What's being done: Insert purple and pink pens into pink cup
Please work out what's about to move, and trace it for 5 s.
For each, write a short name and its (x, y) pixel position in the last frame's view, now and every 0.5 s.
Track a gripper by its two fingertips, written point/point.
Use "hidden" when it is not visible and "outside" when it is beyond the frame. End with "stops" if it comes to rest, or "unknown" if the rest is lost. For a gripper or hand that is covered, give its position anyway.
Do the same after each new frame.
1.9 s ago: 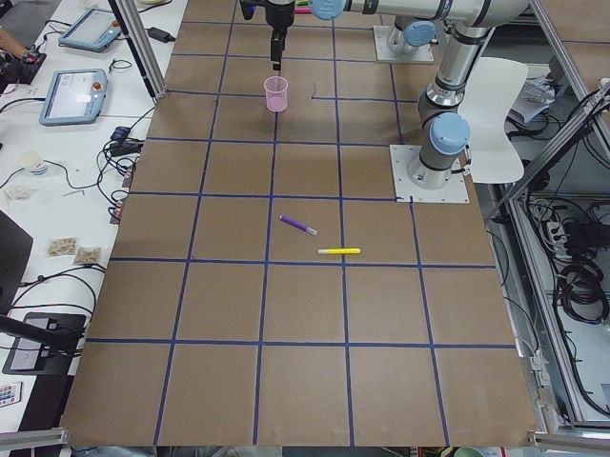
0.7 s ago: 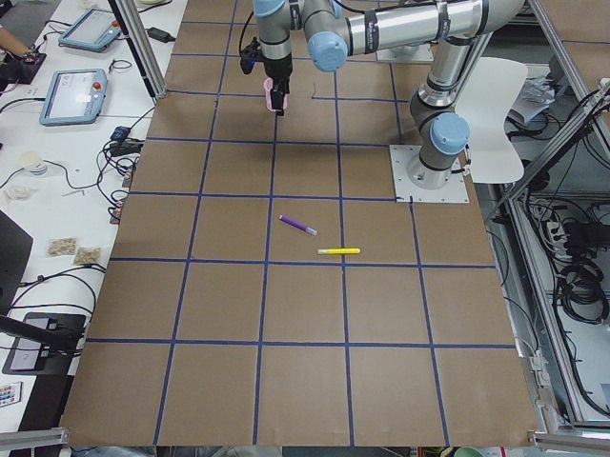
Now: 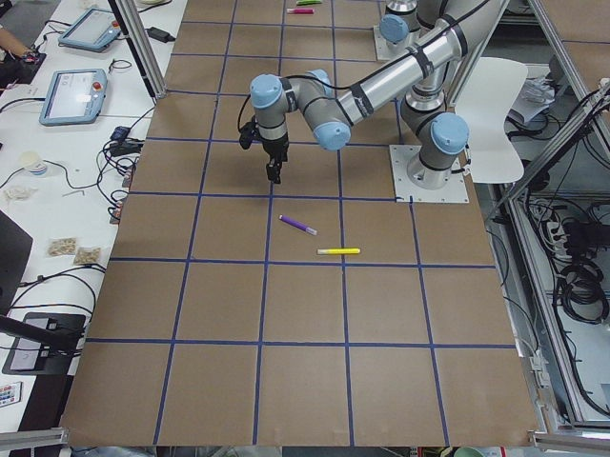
purple pen: (297, 225) (297, 225) (297, 225) (297, 225) (297, 225) (297, 226) (295, 225) (291, 221) (289, 204) (288, 185) (288, 171)
pink pen: (300, 11) (300, 11) (300, 11) (300, 11) (300, 9) (299, 4) hidden (269, 10) (267, 25) (265, 44) (264, 56)
robot's left gripper: (279, 182)/(285, 162) (273, 207)/(282, 187) (276, 224)/(287, 204) (279, 229)/(289, 209) (279, 229)/(288, 212) (281, 225)/(285, 218) (278, 223)/(281, 217) (273, 217)/(276, 211) (268, 199)/(272, 194) (267, 184)/(270, 179) (270, 166)/(274, 161)
robot's right gripper: outside (302, 0)/outside (303, 11)/(304, 2) (305, 16)/(306, 8) (306, 16)/(307, 12) (305, 10)/(306, 8) (286, 1)/outside (273, 21)/(275, 20) (270, 38)/(273, 38) (270, 47)/(274, 48) (264, 57)/(269, 59)

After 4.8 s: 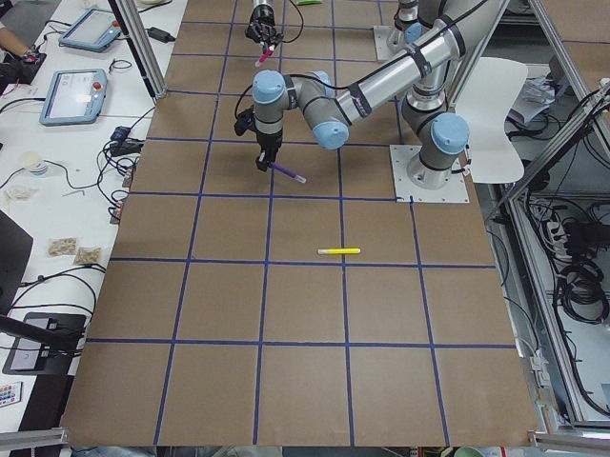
purple pen: (287, 172) (289, 168) (292, 164) (293, 163) (292, 163) (292, 164) (291, 162) (290, 151) (285, 131) (277, 101) (270, 72)
robot's left gripper: (269, 170)/(272, 165) (273, 163)/(276, 157) (273, 161)/(276, 155) (273, 160)/(276, 154) (273, 160)/(276, 154) (273, 160)/(276, 155) (273, 160)/(276, 155) (273, 157)/(275, 152) (266, 112)/(269, 107) (266, 57)/(269, 53) (255, 47)/(259, 42)
robot's right gripper: (266, 54)/(270, 55) (264, 63)/(268, 65) (269, 68)/(273, 69) (276, 66)/(280, 67) (278, 66)/(282, 67) (280, 68)/(284, 69) (282, 69)/(287, 70) (269, 60)/(290, 65) (251, 27)/(274, 31) (249, 4)/(271, 6) outside

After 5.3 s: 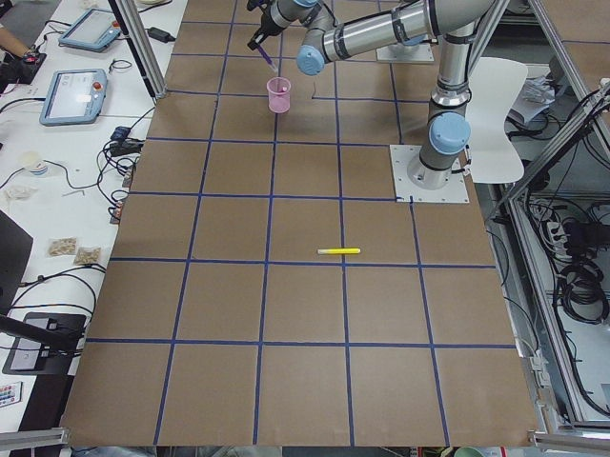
purple pen: (266, 57) (267, 65) (268, 73) (269, 78) (271, 81) (272, 83) (274, 86) (277, 90) stops
robot's left gripper: (250, 46)/(253, 42) (249, 54)/(252, 50) (251, 59)/(253, 54) (252, 61)/(255, 56) (254, 65)/(257, 61) (254, 67)/(257, 63) (254, 69)/(258, 62) (252, 69)/(257, 60) (249, 73)/(256, 57) (263, 83)/(266, 63) (276, 75)/(279, 56)
robot's right gripper: outside outside outside (287, 1)/outside (289, 5)/outside (289, 2)/outside (290, 0)/outside (290, 1)/outside outside (297, 4)/outside outside

